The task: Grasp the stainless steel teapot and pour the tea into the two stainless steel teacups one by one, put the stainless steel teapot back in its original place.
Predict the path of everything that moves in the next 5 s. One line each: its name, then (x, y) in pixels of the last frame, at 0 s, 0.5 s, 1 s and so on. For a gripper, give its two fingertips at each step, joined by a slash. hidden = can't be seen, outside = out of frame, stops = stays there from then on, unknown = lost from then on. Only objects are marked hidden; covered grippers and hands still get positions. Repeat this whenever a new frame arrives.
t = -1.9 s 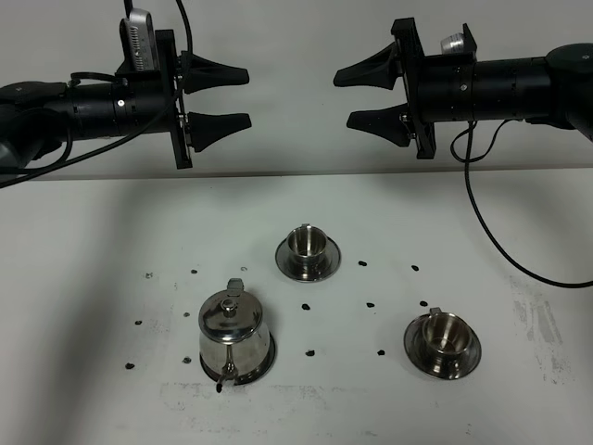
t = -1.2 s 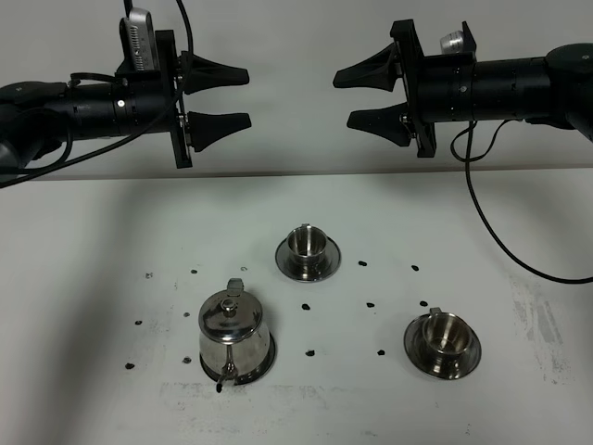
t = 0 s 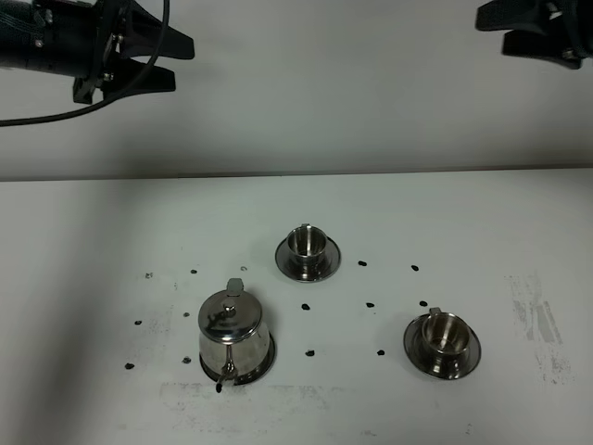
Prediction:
left gripper: (194, 48)/(175, 81) (158, 62)/(127, 84) (137, 89)/(99, 106) (126, 76)/(86, 91) (123, 72)/(83, 88) (119, 67)/(79, 82) stops

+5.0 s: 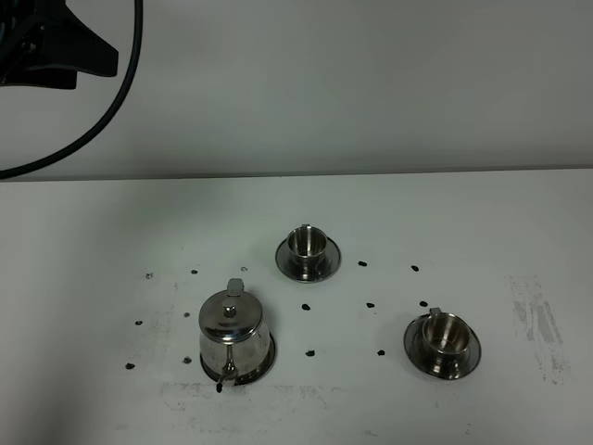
left gripper: (117, 63)/(76, 79) (113, 75)/(69, 87) (176, 130)/(129, 132) (214, 187)/(167, 183) (234, 224)/(195, 218) (254, 253)/(221, 247) (269, 273)/(236, 267) (271, 283)/(239, 277) (274, 285)/(242, 279) (279, 285)/(246, 278) (278, 290)/(247, 284)

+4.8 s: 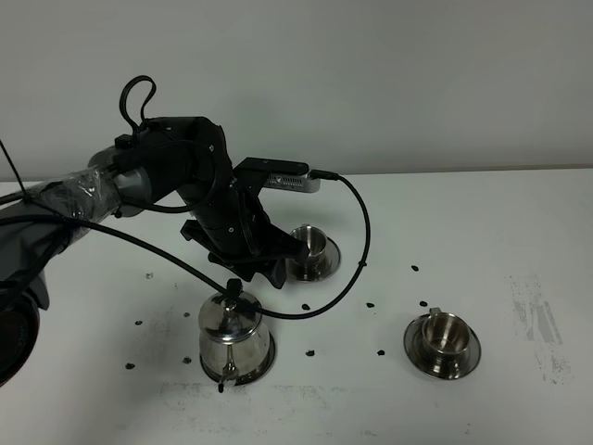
stainless steel teapot: (233, 335) (232, 336) (230, 338) (228, 340) (228, 340) (228, 340) (227, 342) stops
steel teapot saucer: (238, 354) (237, 355) (234, 358) (232, 359) stops
left gripper: (279, 287)/(248, 281) (274, 296)/(243, 289) (256, 297)/(224, 291) (237, 296)/(205, 290) (214, 287)/(182, 280) (214, 288)/(182, 280) (215, 298)/(184, 290) (202, 302)/(171, 296) (196, 302)/(165, 296) (197, 304)/(168, 298) (194, 310)/(167, 304)

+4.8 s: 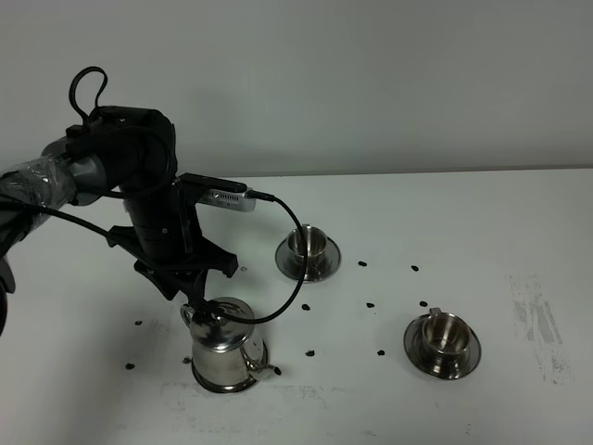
left gripper: (197, 306)/(170, 299) (189, 317)/(162, 311) (180, 328)/(154, 322) (172, 339)/(146, 333) (170, 353)/(144, 348) (169, 367)/(142, 362) (167, 356)/(139, 350) (162, 337)/(133, 331) (166, 328)/(134, 321) (170, 320)/(135, 312) (178, 309)/(141, 301)

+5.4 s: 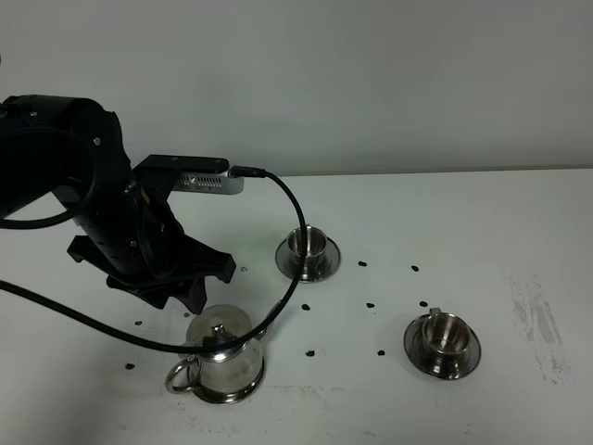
left gripper: (196, 313)/(160, 309) (186, 339)/(149, 331) (182, 356)/(146, 337) (185, 361)/(154, 341) (179, 373)/(153, 353) (181, 378)/(158, 359) (179, 380)/(158, 361) (173, 388)/(156, 373) (176, 388)/(159, 374) (180, 390)/(163, 376) (184, 390)/(168, 376)

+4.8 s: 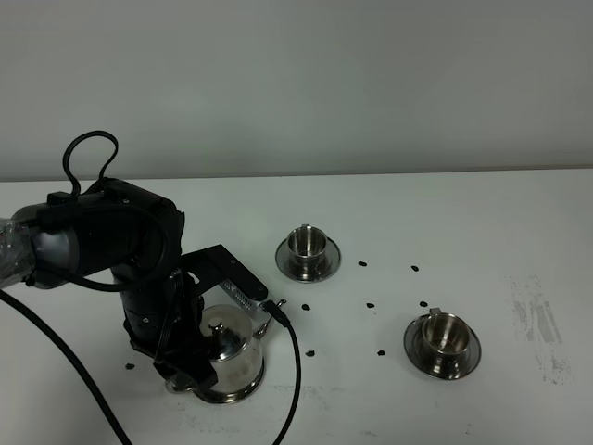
left gripper: (182, 390)/(166, 376) (187, 390)/(170, 376) (188, 390)/(171, 377) (187, 389)/(172, 377) (186, 388)/(172, 377) (185, 388)/(172, 377) (184, 385)/(175, 378) (183, 384)/(178, 379) (186, 384)/(181, 379) (185, 382)/(180, 378) (180, 378)/(174, 373)

